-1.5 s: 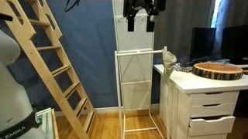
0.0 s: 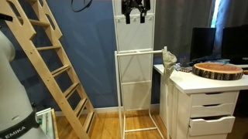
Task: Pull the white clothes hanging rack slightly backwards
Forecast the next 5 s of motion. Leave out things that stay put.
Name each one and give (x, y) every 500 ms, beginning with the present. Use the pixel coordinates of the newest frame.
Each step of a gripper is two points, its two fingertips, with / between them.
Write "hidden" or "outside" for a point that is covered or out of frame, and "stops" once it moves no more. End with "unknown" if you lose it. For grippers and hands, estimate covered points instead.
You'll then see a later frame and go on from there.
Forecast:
gripper: (143, 23)/(130, 24) (144, 30)/(133, 30) (144, 30)/(134, 30) (145, 31)/(135, 30) (144, 42)/(137, 38) (143, 51)/(138, 45) (146, 55)/(142, 48) (147, 55)/(143, 49) (147, 56)/(144, 51) (146, 56)/(145, 54) (146, 55)/(145, 54)

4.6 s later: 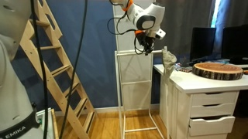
beige cap: (169, 64) (169, 64) (168, 66) (167, 68) (166, 70) (165, 72) stops
gripper: (146, 56)/(145, 54) (146, 56)/(145, 54) (144, 56)/(143, 54) (142, 57)/(141, 55) (139, 58)/(139, 56) (137, 59)/(137, 57) (136, 59)/(136, 57) (138, 52)/(138, 47) (129, 44)/(127, 37) (127, 35)/(122, 34) (133, 26)/(126, 31)

